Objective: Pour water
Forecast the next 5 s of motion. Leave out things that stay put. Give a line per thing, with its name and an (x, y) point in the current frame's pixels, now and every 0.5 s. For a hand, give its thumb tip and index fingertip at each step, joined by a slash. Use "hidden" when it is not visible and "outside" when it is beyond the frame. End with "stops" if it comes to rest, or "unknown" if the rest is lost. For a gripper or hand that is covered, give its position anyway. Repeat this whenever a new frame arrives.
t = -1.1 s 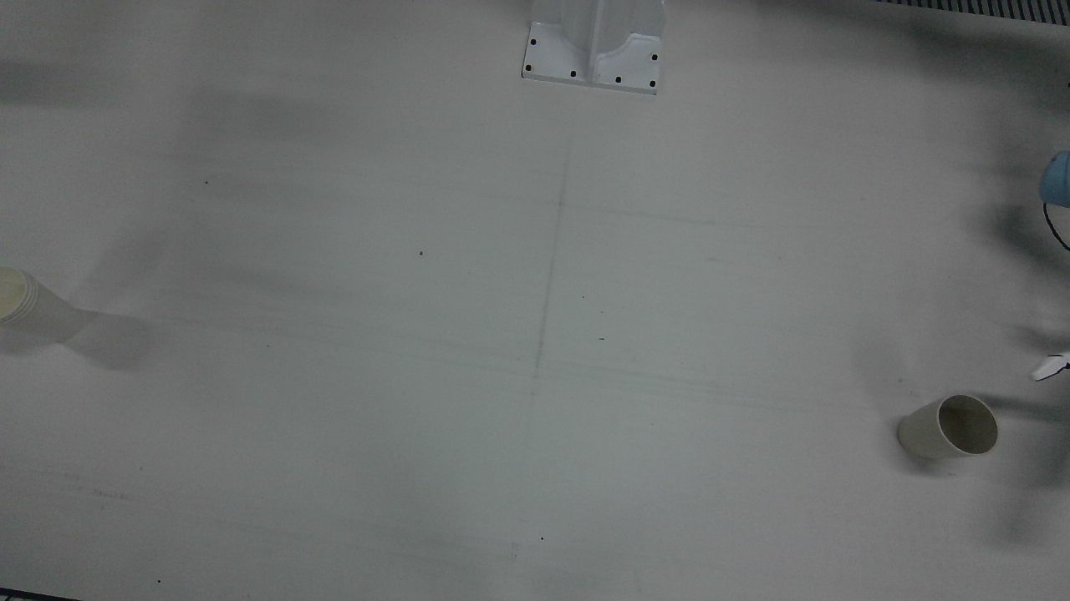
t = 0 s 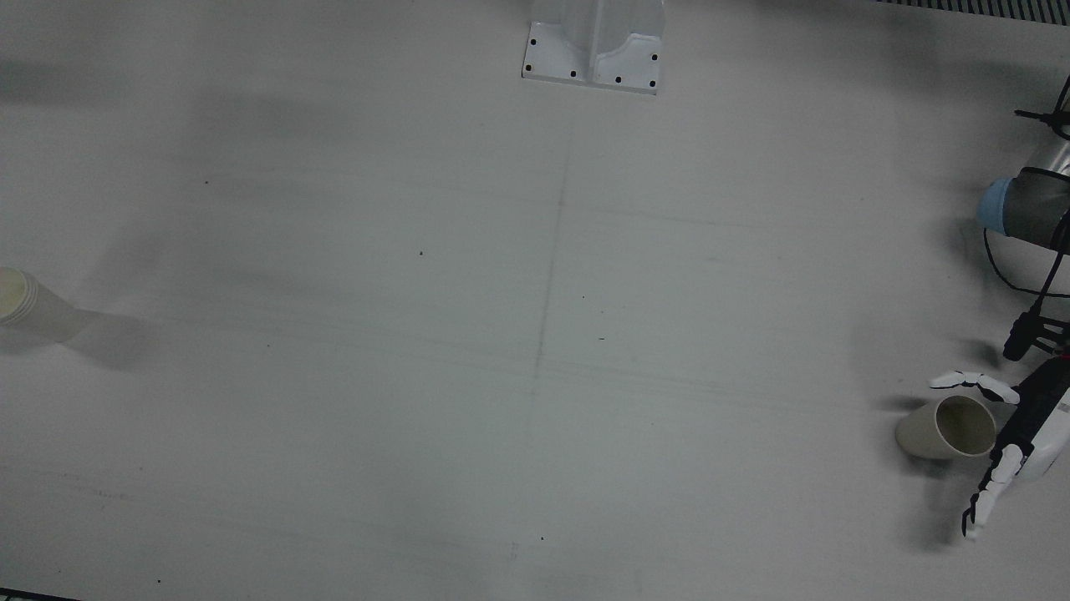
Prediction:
grey-beige cup: (946, 429) (943, 431) (940, 433) (936, 435) (931, 436) (926, 437) (919, 434) (912, 431) (869, 408) (770, 352) (658, 288)
right robot hand: (931, 384)/(970, 531) (926, 391)/(948, 500) (921, 399)/(927, 470) (916, 403)/(914, 455) (911, 403)/(910, 457) (906, 403)/(904, 458) (898, 397)/(896, 455) (889, 392)/(887, 452) (843, 366)/(839, 432) (750, 309)/(735, 377) (653, 249)/(622, 312)

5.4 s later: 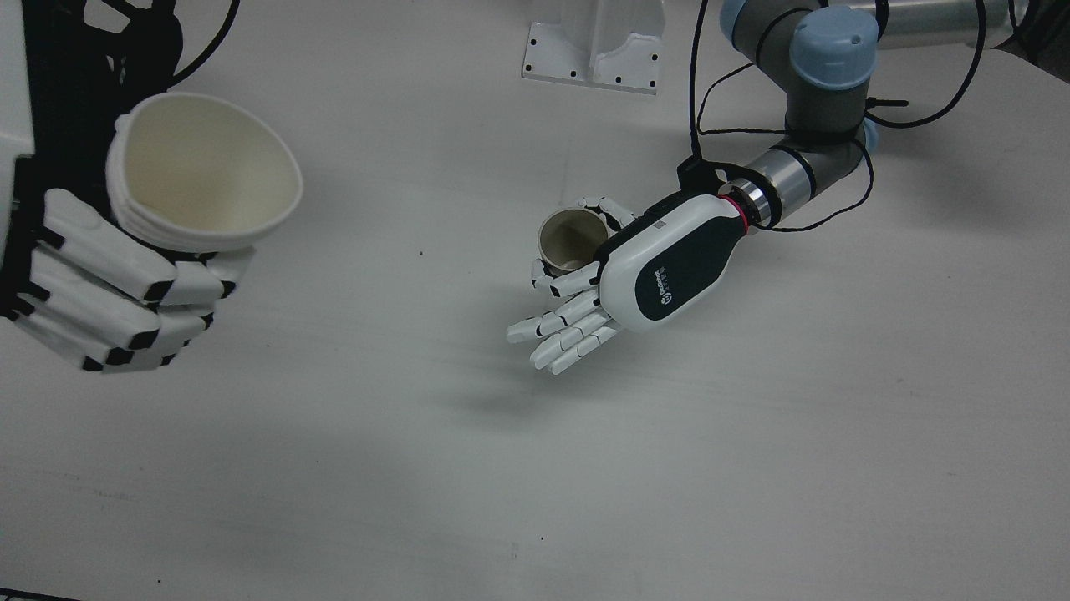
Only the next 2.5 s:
grey-beige cup: (575, 240) (610, 269) (644, 297) (749, 320) (926, 336) (1035, 349)
white paper cup: (202, 172) (266, 187) (330, 201) (363, 209) hidden hidden
left robot hand: (197, 120)/(249, 250) (260, 137)/(300, 258) (322, 153)/(350, 266) (354, 162)/(376, 270) outside outside
right robot hand: (582, 204)/(538, 264) (600, 232)/(572, 294) (619, 261)/(606, 324) (717, 284)/(719, 346) (900, 302)/(915, 362) (1012, 318)/(1033, 374)

